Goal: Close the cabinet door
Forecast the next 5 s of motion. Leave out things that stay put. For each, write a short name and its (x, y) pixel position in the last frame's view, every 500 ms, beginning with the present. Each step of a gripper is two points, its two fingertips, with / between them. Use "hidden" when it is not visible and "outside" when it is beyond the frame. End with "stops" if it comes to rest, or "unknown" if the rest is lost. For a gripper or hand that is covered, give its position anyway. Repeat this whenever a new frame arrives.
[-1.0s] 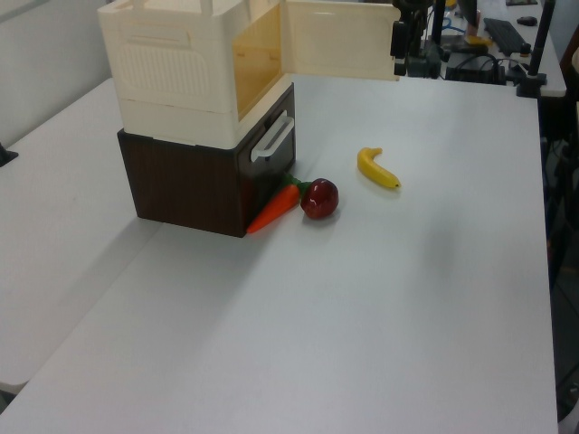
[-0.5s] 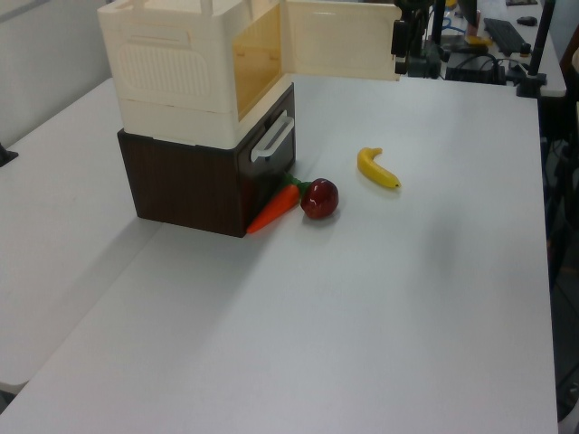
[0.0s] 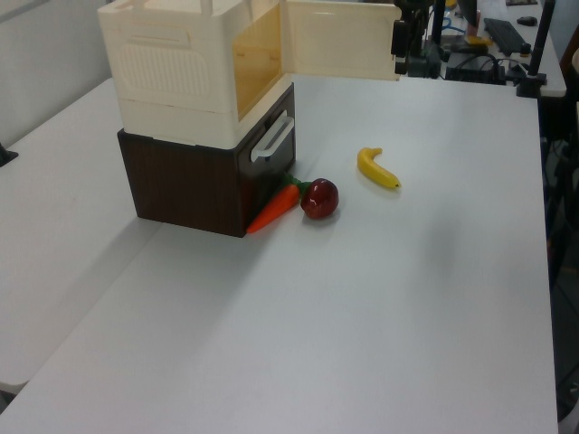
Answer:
cream cabinet door: (344, 40) (344, 40) (344, 40) (344, 40) (344, 40) (344, 40) (344, 40) (341, 45) (329, 51) (310, 57) (287, 60)
gripper: (415, 56)/(402, 74) (411, 67)/(405, 75) (408, 75)/(408, 75) (405, 60)/(404, 60) outside outside (373, 10)/(373, 10) (359, 21)/(359, 21) (348, 36)/(348, 36) (321, 46)/(321, 46) (291, 51)/(291, 51)

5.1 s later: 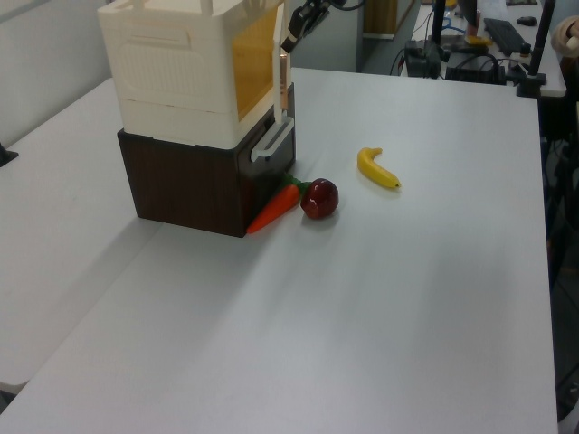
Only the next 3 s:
cream cabinet door: (281, 61) (265, 60) (259, 58) stops
gripper: (285, 51)/(285, 51) (268, 42)/(268, 42) (263, 44)/(263, 44) (259, 41)/(259, 41) (272, 63)/(272, 64) (334, 91)/(334, 91) (394, 80)/(394, 81)

